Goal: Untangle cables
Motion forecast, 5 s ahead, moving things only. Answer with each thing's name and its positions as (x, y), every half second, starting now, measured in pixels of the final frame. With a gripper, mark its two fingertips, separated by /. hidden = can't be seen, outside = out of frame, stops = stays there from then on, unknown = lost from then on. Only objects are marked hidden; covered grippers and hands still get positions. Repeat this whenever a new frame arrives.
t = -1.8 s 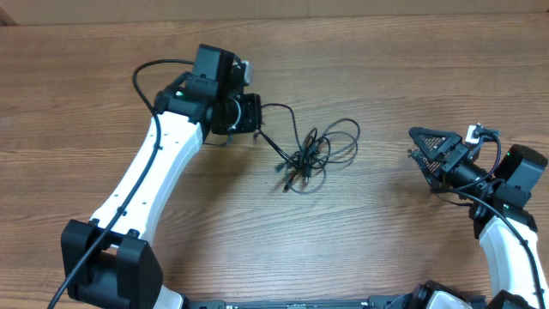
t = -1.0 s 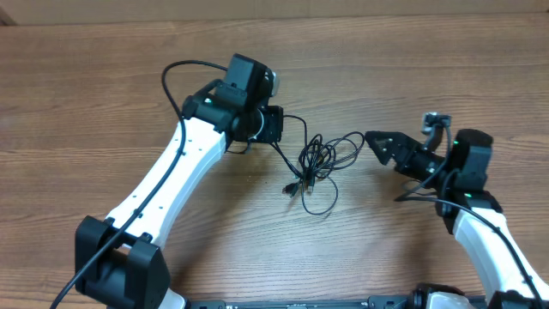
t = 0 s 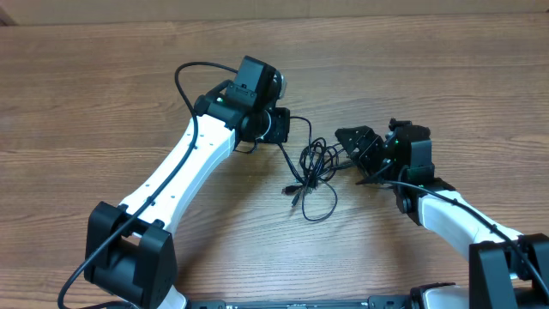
thick black cable: (312, 157) (313, 157) (314, 157) (314, 156) (320, 150) (329, 142) (328, 143) (336, 142) (344, 140) stops
thin black cable: (321, 176) (320, 176) (320, 177) (321, 176) (327, 171) (337, 163) (339, 159) (345, 154) (352, 153) stops
robot's left gripper: (282, 129)/(282, 129) (288, 130)/(288, 130) (291, 131)/(291, 131) (291, 131)/(291, 131) (290, 133)/(290, 133) (290, 133)/(290, 133) (275, 132)/(314, 136) (289, 132)/(323, 133) (326, 138)/(355, 157) (316, 131)/(343, 148) (316, 131)/(343, 147)
robot's right gripper: (338, 134)/(352, 153) (333, 136)/(344, 152) (338, 140)/(345, 150) (334, 142)/(334, 142) (338, 124)/(338, 124) (344, 111)/(344, 111) (343, 111)/(343, 111) (363, 105)/(363, 105) (365, 105)/(365, 105) (363, 105)/(363, 105) (362, 100)/(362, 100)

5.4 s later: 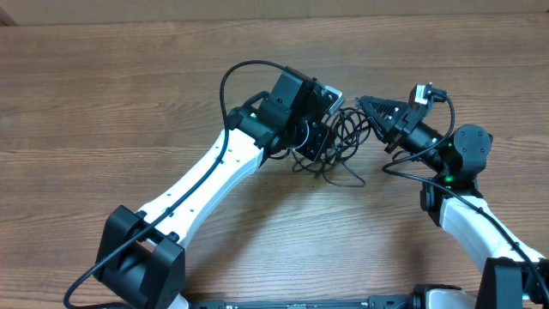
thick black cable: (340, 137) (343, 140) (334, 136) (304, 126) (296, 127) (296, 128) (301, 130) (305, 129) (300, 125) (289, 122) (278, 120)
thin black cable: (347, 150) (349, 152) (339, 146) (305, 139) (297, 141) (299, 145) (303, 147) (307, 147) (308, 146) (305, 148) (302, 152)
robot's left gripper: (327, 138)/(330, 139) (325, 145)/(325, 145) (305, 144)/(305, 144) (269, 132)/(270, 132) (277, 134)/(278, 134) (291, 127)/(291, 127) (312, 126)/(312, 126) (313, 131)/(313, 131) (302, 124)/(303, 124) (252, 119)/(253, 119) (196, 127)/(196, 126)
robot's right gripper: (362, 100)/(362, 100) (364, 96)/(364, 96) (378, 91)/(378, 91) (406, 86)/(393, 106) (376, 119)/(374, 143) (334, 132)/(339, 152) (321, 139)/(328, 158) (326, 130)/(330, 143) (332, 132)/(332, 132) (328, 130)/(328, 131) (345, 125)/(345, 126)

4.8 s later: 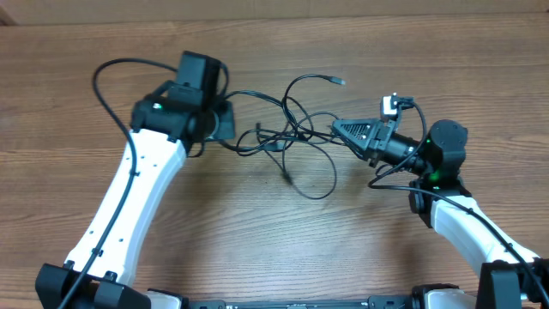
thick black cable: (279, 118) (276, 123) (267, 128) (257, 131) (256, 131) (256, 132) (254, 132) (256, 129) (260, 134) stops
thin black cable: (302, 150) (302, 154) (296, 154) (287, 153) (287, 151) (287, 150) (285, 153) (289, 153) (283, 155) (278, 156) (276, 156)
robot's left gripper: (213, 124)/(214, 124) (197, 127)/(197, 127) (193, 127)/(193, 126) (168, 129)/(169, 129) (164, 130)/(164, 129) (163, 127)/(163, 127) (163, 123)/(163, 123) (173, 109)/(174, 109) (211, 93)/(212, 93) (208, 92)/(209, 92) (198, 95)/(198, 95)
robot's right gripper: (335, 125)/(335, 126) (355, 126)/(355, 127) (383, 126)/(382, 127) (399, 126)/(398, 126) (403, 128)/(402, 129) (414, 127)/(410, 132) (419, 119)/(404, 141) (399, 115)/(388, 139) (355, 133)/(354, 165) (327, 165)/(339, 196) (298, 173)/(311, 196)

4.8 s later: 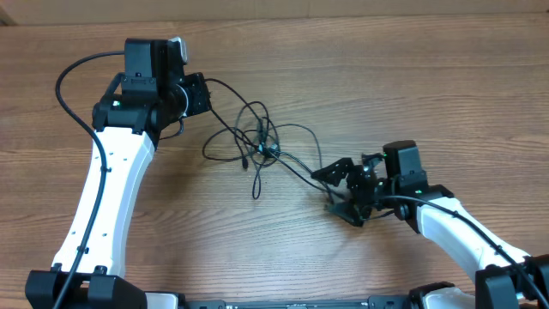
thick black cable: (257, 137) (264, 138) (271, 138) (278, 142) (285, 149) (289, 151) (294, 155) (292, 156) (279, 152) (266, 148) (259, 147)
thin black cable: (274, 156) (277, 156) (280, 156) (284, 160) (288, 168) (294, 169) (300, 173) (303, 176) (303, 177) (300, 176) (294, 171)
robot's left gripper: (202, 92)/(202, 92) (196, 99)/(197, 99) (245, 104)/(246, 104) (268, 90)/(268, 90) (286, 100)/(286, 100) (287, 101)/(287, 101) (303, 110)/(303, 110) (294, 104)/(294, 104) (229, 73)/(229, 73) (203, 70)/(203, 70) (196, 63)/(196, 63)
robot's right gripper: (312, 178)/(328, 207) (294, 162)/(299, 176) (300, 138)/(311, 144) (309, 129)/(326, 132) (302, 134)/(318, 136) (303, 132)/(317, 133) (310, 136)/(311, 136) (312, 147)/(312, 147) (316, 152)/(316, 152) (334, 158)/(335, 158) (321, 155)/(348, 168)

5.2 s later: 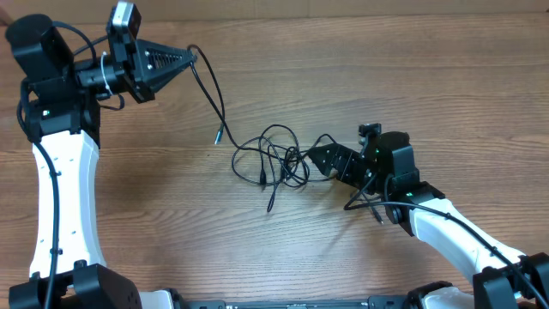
thick black cable: (256, 145) (251, 136) (245, 134) (220, 133) (210, 132) (205, 135) (191, 145) (184, 148) (184, 149) (183, 149) (169, 145)
thin black cable: (292, 168) (286, 167) (280, 167) (275, 166) stops
robot's left gripper: (191, 56)/(191, 56) (171, 7)/(170, 7) outside outside outside outside outside outside outside outside (63, 18)/outside
robot's right gripper: (309, 153)/(334, 162) (302, 158)/(324, 164) (302, 159)/(324, 164) (302, 159)/(324, 164) (302, 160)/(324, 163) (300, 166)/(324, 148) (287, 180)/(310, 154) stops

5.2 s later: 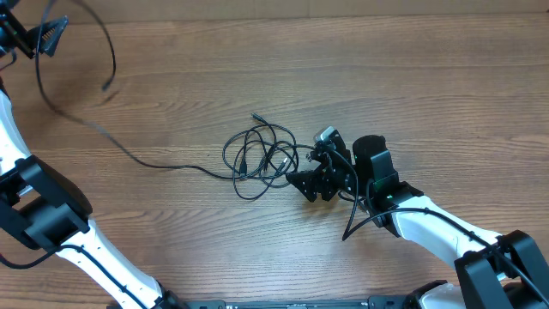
thick black cable: (164, 144) (161, 152) (161, 158) stops
robot's left gripper: (64, 19)/outside (78, 81)/(69, 39) (40, 143)/(63, 108) outside/(24, 66) (122, 63)/(165, 85) (205, 131)/(224, 159) (214, 142)/(225, 175) (221, 145)/(226, 180) (226, 156)/(228, 186) (230, 161)/(231, 179) (229, 172)/(229, 172)

